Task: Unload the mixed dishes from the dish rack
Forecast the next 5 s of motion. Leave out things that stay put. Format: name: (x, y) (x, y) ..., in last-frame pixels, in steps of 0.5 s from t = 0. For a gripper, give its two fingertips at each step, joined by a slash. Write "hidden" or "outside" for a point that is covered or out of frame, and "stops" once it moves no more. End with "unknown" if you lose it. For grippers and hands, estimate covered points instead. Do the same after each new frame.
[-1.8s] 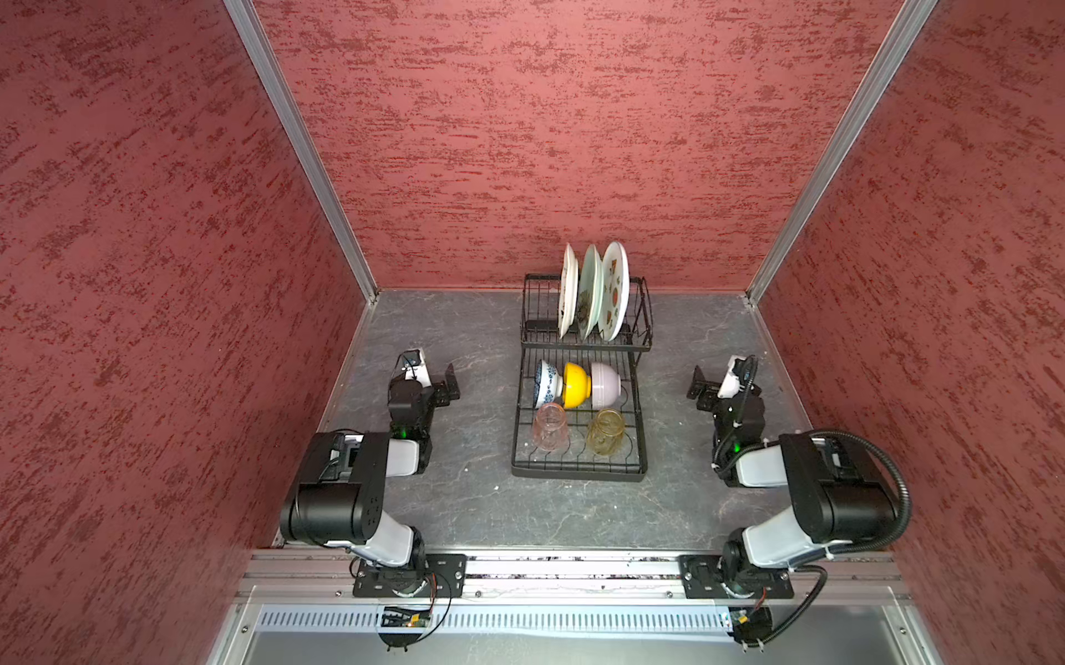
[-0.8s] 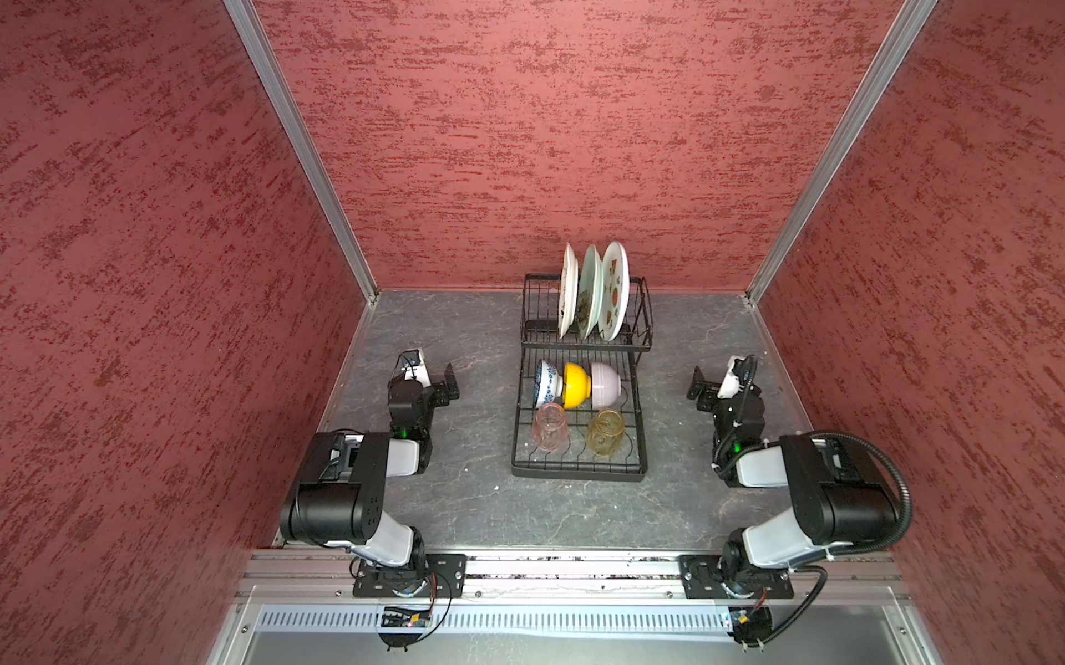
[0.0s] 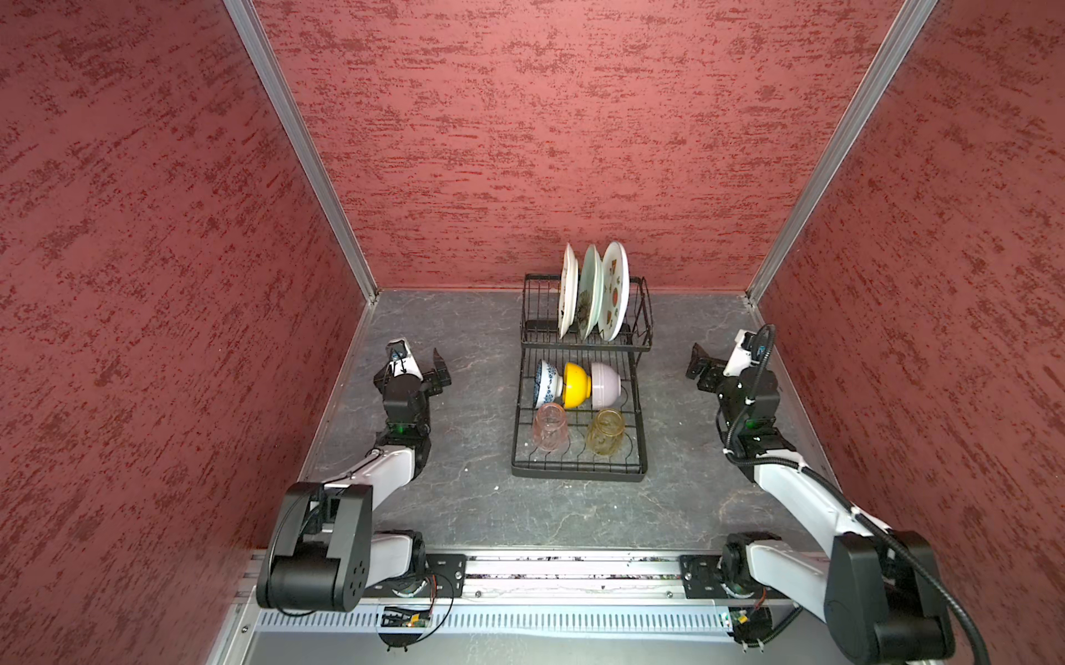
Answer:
robot's left gripper: (393, 362)/(435, 352) (395, 376)/(438, 360) (432, 380)/(476, 372) (444, 385)/(487, 379) (447, 386)/(489, 381) (451, 388)/(493, 383) stops
robot's right gripper: (695, 345)/(736, 354) (685, 360)/(724, 370) (661, 378)/(699, 383) (629, 405)/(667, 406) (597, 414)/(636, 412) (596, 419)/(636, 418) (592, 425)/(632, 424) (589, 421)/(625, 422) (592, 424)/(624, 428) stops

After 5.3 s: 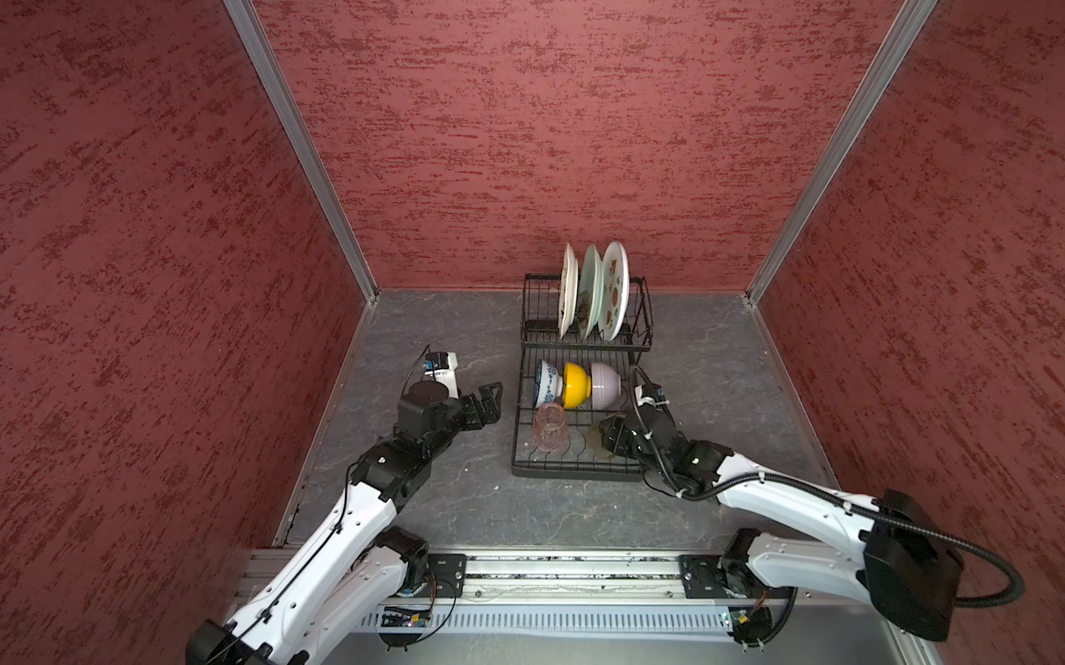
amber glass cup: (606, 432) (600, 427) (592, 417) (586, 408) (581, 400) (579, 397) (576, 396) (568, 400) (544, 411) (488, 406) hidden
robot's left gripper: (462, 392)/(501, 387) (488, 402)/(523, 396) (517, 399)/(544, 388) (542, 399)/(560, 390) (558, 393)/(572, 386) (569, 385)/(576, 381) (579, 384)/(581, 383) (576, 390)/(577, 390) (548, 404)/(550, 403) (492, 401)/(494, 400) (457, 381)/(460, 379)
robot's right gripper: (601, 425)/(628, 432) (599, 416)/(623, 424) (590, 401)/(610, 409) (585, 390)/(601, 398) (581, 384)/(594, 392) (582, 381)/(591, 390) (587, 377)/(591, 388) (588, 381)/(593, 392) (596, 388)/(616, 401) (603, 399)/(634, 405) (618, 407)/(651, 407)

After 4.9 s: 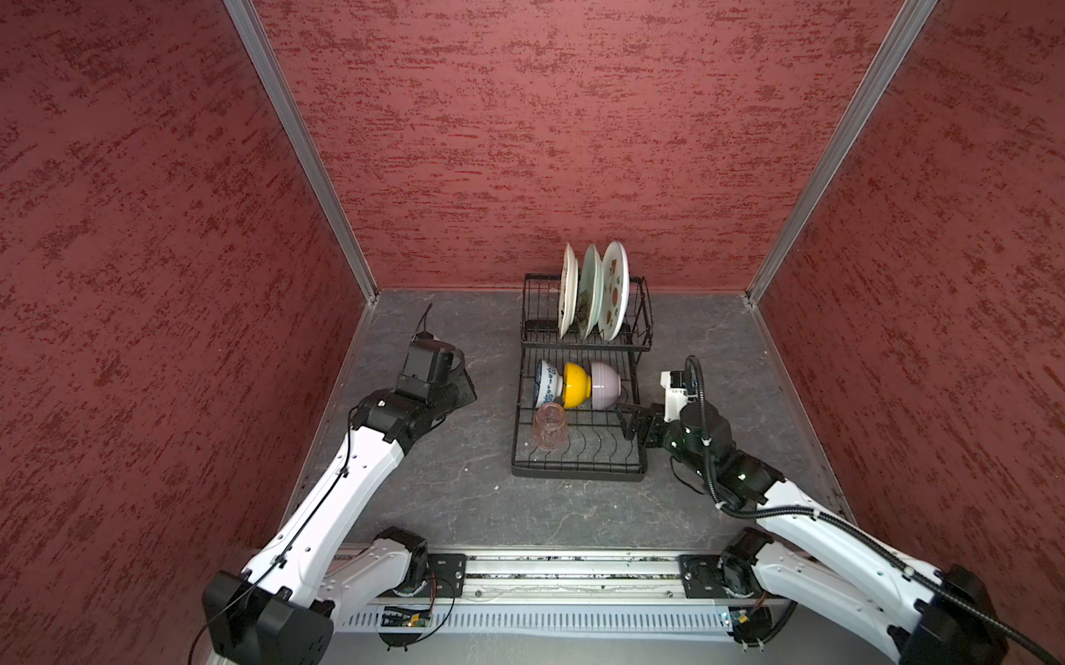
robot's left gripper: (460, 386)/(463, 385) (441, 357)/(443, 356) (443, 343)/(445, 342) (439, 339)/(442, 338) (428, 344)/(457, 333) (417, 338)/(454, 319) (431, 347)/(470, 330) (438, 377)/(474, 359) (441, 382)/(477, 364) (446, 386)/(482, 368) (444, 392)/(480, 374)
robot's right gripper: (617, 406)/(650, 407) (621, 418)/(656, 416) (630, 422)/(665, 420) (630, 425)/(665, 424) (629, 425)/(664, 427) (613, 422)/(647, 426) (590, 418)/(625, 418) (570, 414)/(606, 413) (560, 421)/(596, 418) (553, 420)/(589, 418) (539, 418)/(575, 416)

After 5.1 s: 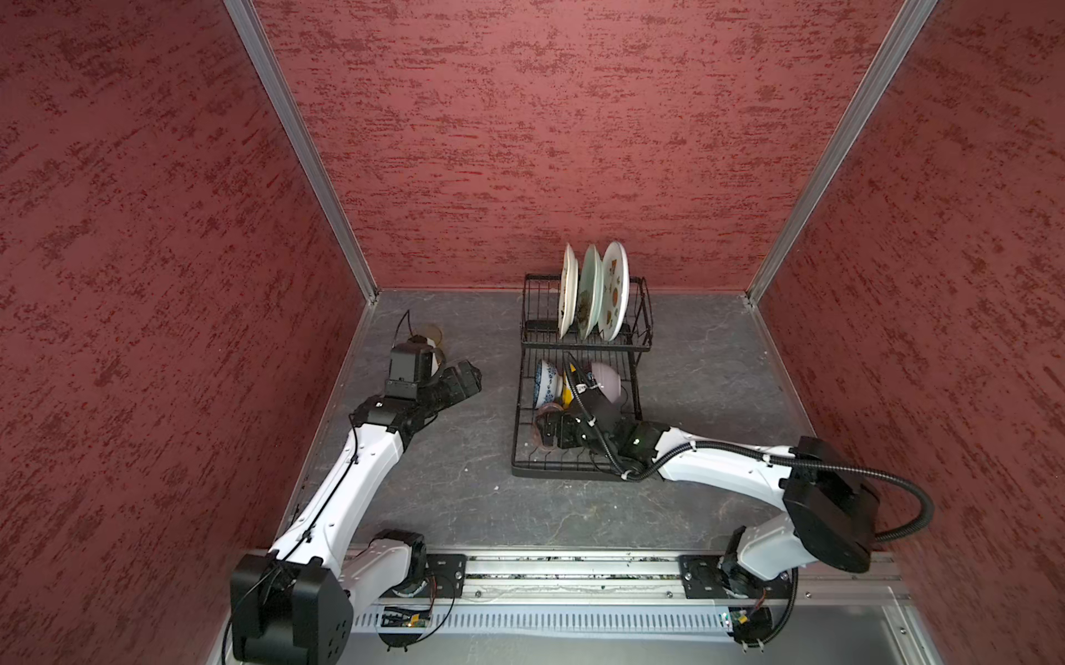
pink glass cup: (551, 427) (551, 427) hidden (553, 427) (556, 425) (562, 421) (555, 408) (553, 398) stops
robot's left gripper: (444, 392)/(480, 374) (445, 396)/(479, 377) (445, 402)/(479, 383) (446, 403)/(480, 384) (454, 407)/(486, 388) (472, 413)/(499, 394) (498, 408)/(514, 391) (521, 394)/(531, 382) (541, 390)/(546, 381) (545, 385)/(548, 379) (556, 382)/(557, 381)
robot's right gripper: (538, 419)/(574, 416) (532, 414)/(567, 411) (537, 419)/(567, 416) (541, 417)/(569, 416) (546, 421)/(573, 423) (558, 409)/(580, 417) (556, 389)/(574, 399) (557, 377)/(570, 389) (559, 373)/(569, 385) stops

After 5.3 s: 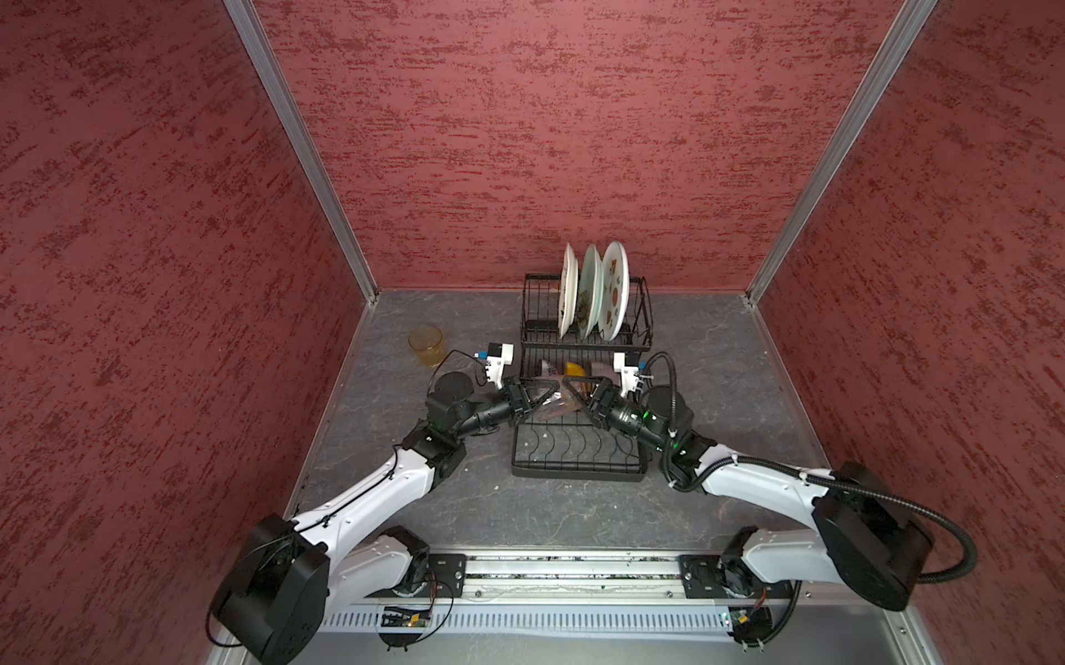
pink glass cup: (553, 397) hidden hidden hidden (458, 354) stops
robot's left gripper: (556, 386)/(557, 384) (525, 385)/(526, 383) (466, 376)/(468, 374) (459, 366)/(461, 365) (469, 342)/(471, 341) (473, 345)/(475, 344) (477, 347)/(479, 346) (477, 344)/(482, 343) (461, 344)/(496, 338) (451, 344)/(489, 331) (452, 363)/(489, 347)
robot's right gripper: (566, 377)/(572, 391) (585, 378)/(601, 386) (603, 399)/(634, 403) (607, 410)/(641, 412) (615, 414)/(651, 417) (618, 417)/(654, 420) (624, 420)/(659, 425) (624, 424)/(660, 429) (620, 424)/(656, 430) (604, 416)/(639, 418) (596, 406)/(632, 403)

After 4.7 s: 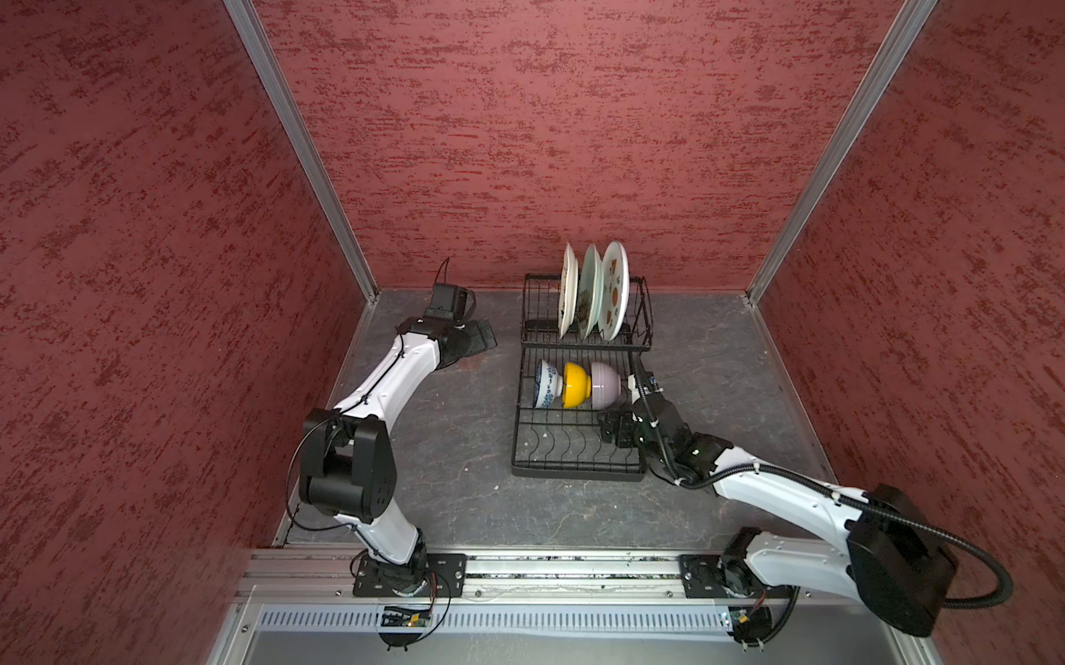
robot's left gripper: (452, 353)/(489, 339) (453, 371)/(490, 355) (455, 376)/(492, 361) (459, 375)/(495, 360) (464, 373)/(499, 358) (467, 375)/(501, 360) stops
robot's right gripper: (599, 415)/(635, 414) (595, 402)/(630, 398) (589, 401)/(621, 395) (594, 396)/(624, 391) (594, 396)/(623, 390) (595, 395)/(623, 391) (590, 393)/(620, 389) (592, 391)/(626, 387) (591, 386)/(626, 383) stops

